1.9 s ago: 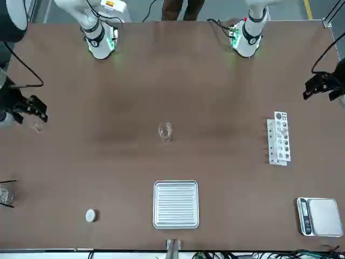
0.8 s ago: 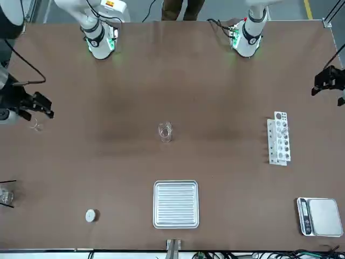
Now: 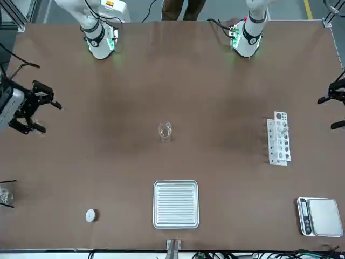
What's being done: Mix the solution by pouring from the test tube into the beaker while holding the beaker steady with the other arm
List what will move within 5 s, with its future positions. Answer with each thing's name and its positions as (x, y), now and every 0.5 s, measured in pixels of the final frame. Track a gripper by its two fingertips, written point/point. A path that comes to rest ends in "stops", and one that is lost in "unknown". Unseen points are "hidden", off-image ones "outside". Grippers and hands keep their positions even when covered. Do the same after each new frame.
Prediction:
left gripper: (62, 108)/(45, 132) (72, 130)/(64, 159) (92, 150)/(84, 176) (113, 156)/(108, 180) (132, 148)/(127, 170) (144, 139)/(140, 160) (150, 131)/(147, 152) (154, 127)/(151, 148) (156, 126)/(154, 145) stops
right gripper: (318, 103)/(331, 128) (319, 114)/(326, 143) (306, 121)/(310, 147) (296, 123)/(298, 147) (287, 122)/(288, 143) (283, 123)/(284, 139) (282, 124)/(282, 137) (281, 125)/(281, 136) (280, 126)/(280, 135) stops

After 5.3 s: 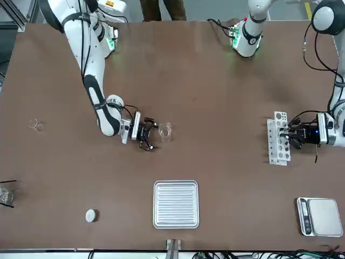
glass test tube: (282, 131) (283, 131) (284, 130) (285, 129) (286, 129) (288, 128) (290, 127) (292, 127) (291, 126) (281, 128) (268, 136)
left gripper: (159, 127)/(155, 148) (161, 125)/(158, 146) (162, 123)/(161, 144) (163, 122)/(162, 144) (165, 123)/(163, 143) stops
right gripper: (280, 129)/(280, 135) (282, 129)/(282, 134) (283, 127)/(283, 133) (283, 126)/(283, 131) (286, 125)/(286, 130) (289, 123)/(289, 129) (291, 122)/(291, 128) (293, 121)/(293, 127) (291, 120)/(291, 126) (280, 122)/(280, 128) (266, 129)/(266, 136)

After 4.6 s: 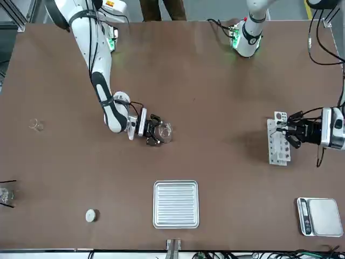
glass test tube: (278, 129) (265, 138) (251, 138) (231, 138) (214, 135) (199, 132) (192, 130) (186, 130) (183, 131) (181, 132) (180, 132)
right gripper: (277, 123)/(277, 129) (264, 131)/(263, 137) (247, 134)/(246, 140) (228, 135)/(227, 142) (210, 132)/(209, 139) (194, 129)/(193, 135) (186, 127)/(185, 133) (179, 127)/(178, 133) (176, 128)/(175, 134) (174, 129)/(173, 135) (173, 128)/(172, 134)

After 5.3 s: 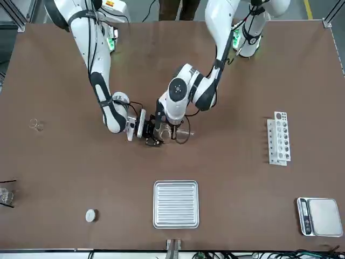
glass test tube: (178, 131) (180, 132) (181, 133) (182, 133) (183, 133) (184, 134) (185, 134) stops

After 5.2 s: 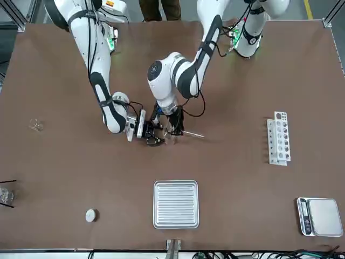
glass test tube: (187, 133) (187, 132) (187, 132) (203, 140) (238, 157) (261, 149) (273, 137) (282, 130) (292, 131) (292, 132) (290, 130)
left gripper: (164, 128)/(164, 140) (164, 128)/(164, 140) (164, 128)/(164, 140) (164, 128)/(165, 142) (163, 130)/(161, 147) (158, 133)/(152, 151) (146, 136)/(141, 154) (139, 141)/(134, 160) (131, 150)/(124, 172) (122, 158)/(112, 182) (113, 166)/(100, 187)
right gripper: (178, 128)/(177, 134) (178, 128)/(177, 133) (177, 129)/(176, 134) (195, 136)/(194, 142) (230, 152)/(229, 159) (255, 141)/(253, 148) (269, 128)/(267, 134) (281, 123)/(281, 129) (293, 126)/(293, 132) (293, 127)/(293, 134) (291, 125)/(291, 132)

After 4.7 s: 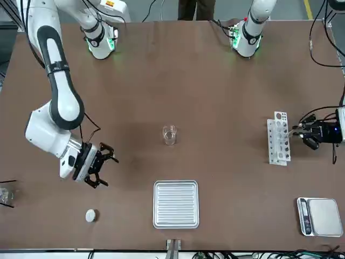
glass test tube: (292, 132) (289, 129) (289, 127) (288, 128) (287, 129) (285, 130) stops
left gripper: (119, 162)/(108, 185) (109, 169)/(95, 188) (103, 174)/(86, 186) (100, 173)/(83, 179) (92, 165)/(73, 168) (80, 152)/(60, 154) (64, 133)/(43, 133) (42, 101)/(19, 101) (52, 96)/(28, 97) stops
right gripper: (293, 127)/(293, 134) (289, 124)/(289, 130) (291, 122)/(291, 128) (287, 125)/(287, 131) (285, 127)/(285, 132) (283, 128)/(283, 133) (282, 129)/(282, 134) (281, 129)/(281, 135) stops

